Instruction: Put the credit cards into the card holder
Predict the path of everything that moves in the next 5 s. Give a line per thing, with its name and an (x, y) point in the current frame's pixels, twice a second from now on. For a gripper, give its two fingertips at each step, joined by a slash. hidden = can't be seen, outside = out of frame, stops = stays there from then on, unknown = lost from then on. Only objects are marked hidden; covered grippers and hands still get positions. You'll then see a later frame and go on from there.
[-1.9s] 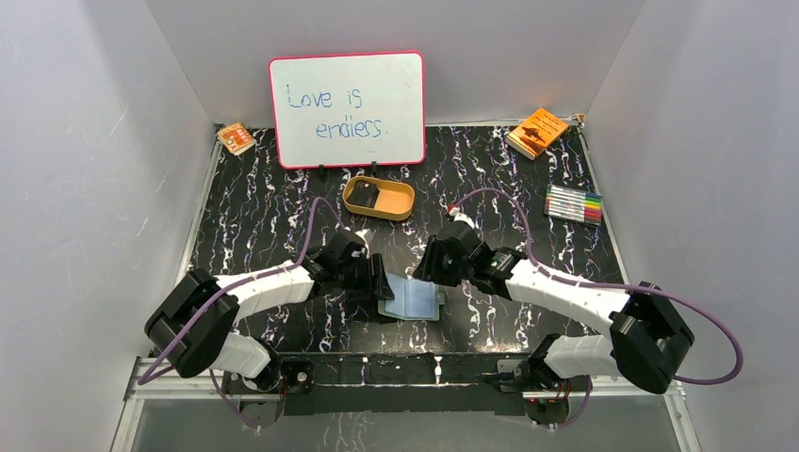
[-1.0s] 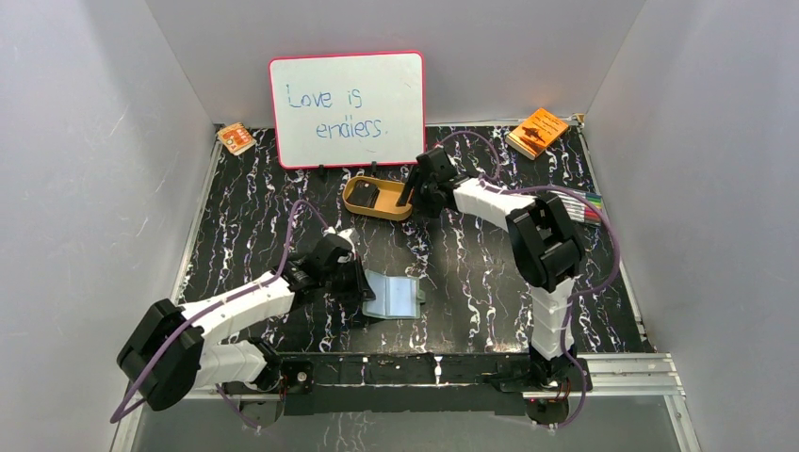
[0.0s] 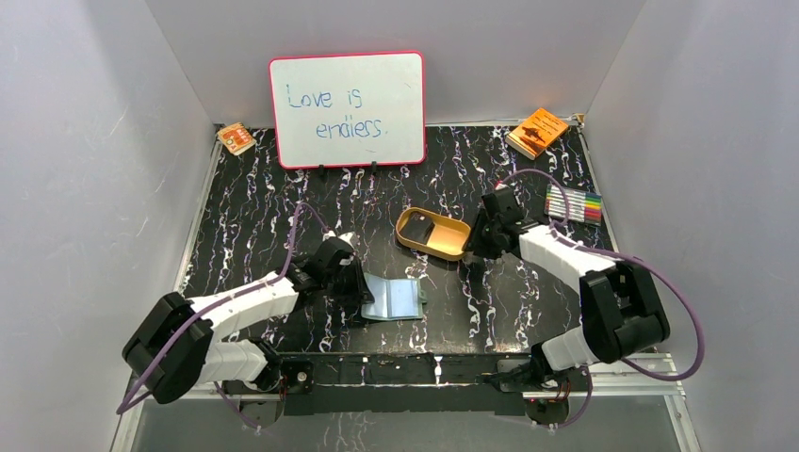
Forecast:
black credit card: (418, 227) (421, 230) (421, 230) (421, 230) (421, 230) (423, 230) (424, 230) (424, 230) (428, 229) (441, 215) (435, 228)
robot's right gripper: (464, 248)/(474, 252) (471, 243)/(476, 245) (461, 229)/(479, 234) (418, 231)/(441, 239) (418, 227)/(438, 236) (421, 230)/(432, 235) (429, 231)/(435, 234) (431, 228)/(431, 228) (435, 227)/(435, 227) (457, 208)/(457, 208) (440, 230)/(440, 230)

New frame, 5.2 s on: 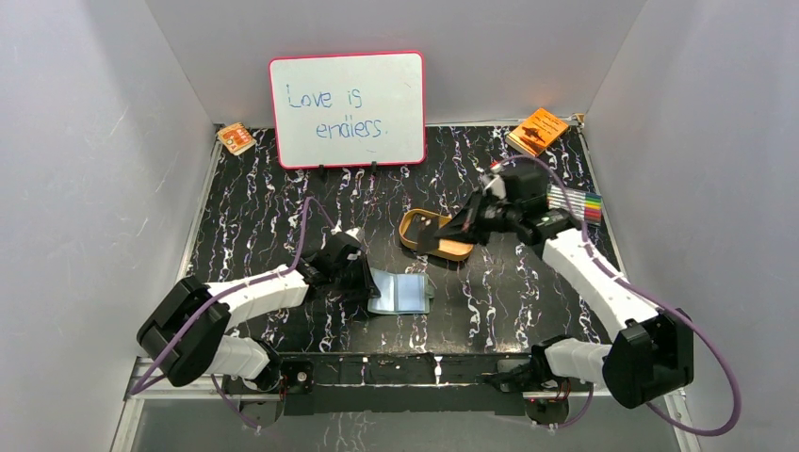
black credit card: (429, 237) (406, 279) (399, 289) (397, 291) (395, 292) (392, 293) (387, 295) (385, 295) (383, 295) stops
robot's left gripper: (377, 294)/(379, 294) (371, 297)/(375, 296) (366, 299)/(375, 297) (362, 302)/(370, 300) (362, 302)/(367, 301) (362, 302)/(367, 301) (363, 302)/(367, 301) (363, 302)/(368, 301) (358, 303)/(368, 301) (354, 304)/(357, 303) (355, 304)/(356, 304)
robot's right gripper: (436, 235)/(436, 235) (410, 291)/(410, 291) (405, 288)/(405, 288) (404, 290)/(404, 290) (401, 291)/(401, 291) (401, 292)/(401, 292) (395, 295)/(395, 295) (394, 295)/(394, 295) stops

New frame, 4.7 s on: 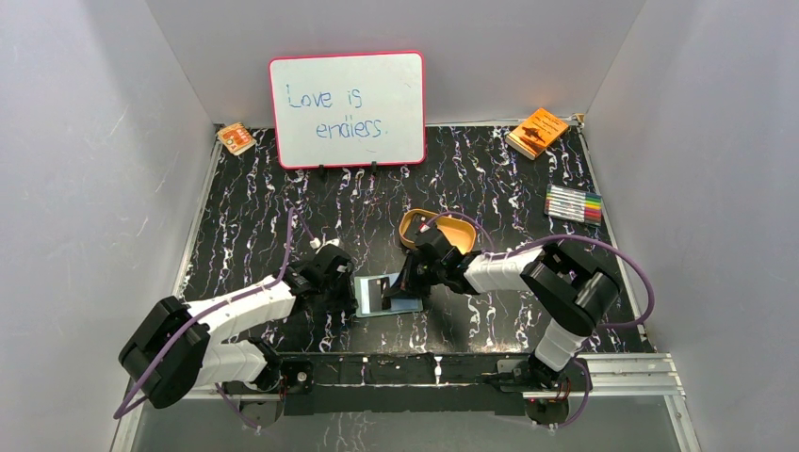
light blue card holder: (390, 295) (391, 294) (392, 294) (400, 294) (408, 295) stops
robot's left gripper: (355, 304)/(356, 304) (357, 303)/(358, 303) (358, 303)/(360, 303) (359, 303)/(360, 303) (354, 304)/(356, 303) (361, 295)/(363, 295) (365, 296)/(367, 296) (372, 295)/(373, 295) (372, 295)/(374, 295) (357, 295)/(364, 294) (348, 292)/(365, 288)
robot's right gripper: (388, 295)/(388, 295) (384, 294)/(384, 294) (384, 294)/(384, 294) (386, 293)/(400, 297) (394, 284)/(412, 286) (406, 283)/(409, 283) (408, 283)/(408, 283) (404, 285)/(404, 285) (404, 285)/(404, 286) (409, 251)/(429, 253) (427, 234)/(450, 245)

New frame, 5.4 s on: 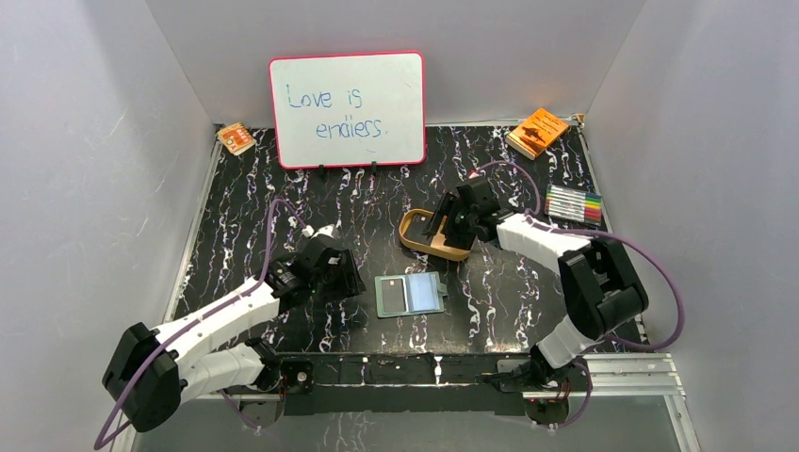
black credit card: (421, 230) (421, 230) (422, 230) (423, 230) (426, 230) (432, 229) (438, 216) (439, 231) (440, 257) (442, 291) (439, 302)
robot's left gripper: (347, 293)/(364, 288) (345, 294)/(363, 289) (345, 295)/(363, 291) (346, 295)/(363, 290) (347, 296)/(364, 291) (347, 295)/(363, 290) (346, 288)/(363, 283) (344, 288)/(361, 284) (365, 285)/(386, 283) (386, 283)/(406, 280) (398, 285)/(417, 284)
robot's right gripper: (424, 232)/(445, 242) (421, 231)/(437, 239) (424, 232)/(434, 237) (430, 234)/(435, 236) (432, 233)/(432, 233) (442, 229)/(442, 229) (447, 216)/(447, 216) (448, 226)/(448, 226) (460, 289)/(460, 289) (449, 294)/(449, 294) (446, 301)/(446, 301)

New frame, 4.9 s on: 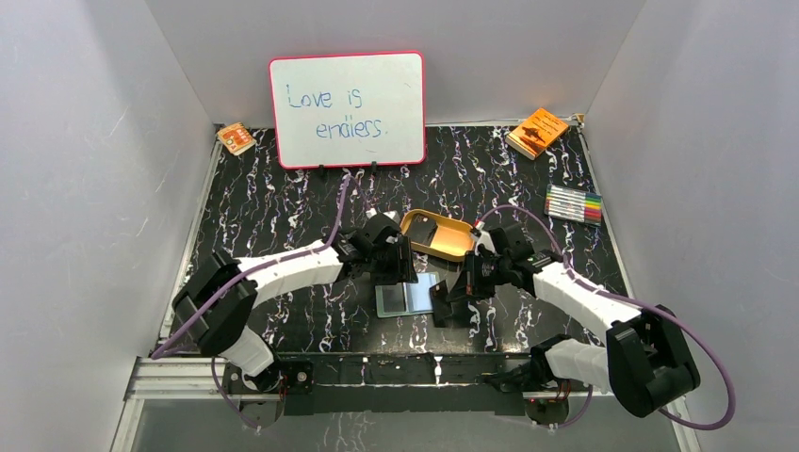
black credit card: (439, 301) (434, 305) (432, 307) (438, 305) (440, 297) (438, 284) (437, 283) (435, 288) (430, 292) (425, 295) (411, 305)
robot's left gripper: (397, 282)/(416, 280) (399, 286)/(416, 285) (404, 287)/(408, 286) (403, 286)/(405, 286) (403, 286)/(405, 286) (403, 286)/(405, 286) (403, 286)/(405, 286) (403, 286)/(404, 286) (399, 287)/(401, 287) (392, 288)/(394, 288) (384, 281)/(388, 281)
robot's right gripper: (448, 298)/(448, 298) (441, 304)/(441, 304) (440, 305)/(440, 305) (448, 303)/(448, 303) (447, 289)/(447, 289) (445, 280)/(445, 280) (444, 281)/(444, 281) (441, 286)/(441, 286) (436, 288)/(436, 288) (427, 293)/(427, 293) (415, 296)/(415, 296)

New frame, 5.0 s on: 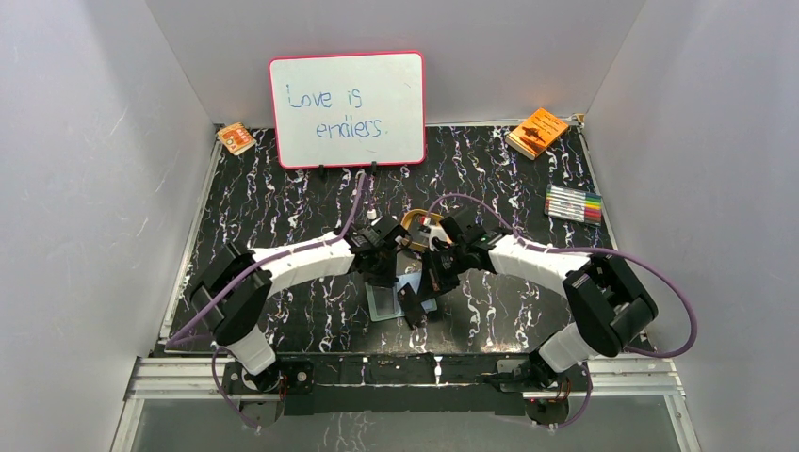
black credit card: (411, 305) (404, 307) (402, 296) (400, 289) (398, 293) (397, 299) (396, 302) (395, 299) (393, 297) (389, 298) (386, 298)
robot's left gripper: (387, 285)/(390, 285) (370, 278)/(375, 278) (365, 283)/(372, 283) (360, 290)/(366, 289) (355, 300)/(360, 300) stops
robot's right gripper: (417, 299)/(417, 299) (410, 303)/(410, 303) (409, 292)/(409, 292) (407, 286)/(407, 286) (403, 291)/(403, 291) (401, 291)/(401, 291) (406, 301)/(406, 301) (404, 301)/(404, 301) (403, 297)/(403, 297) (400, 296)/(400, 296) (396, 297)/(396, 297)

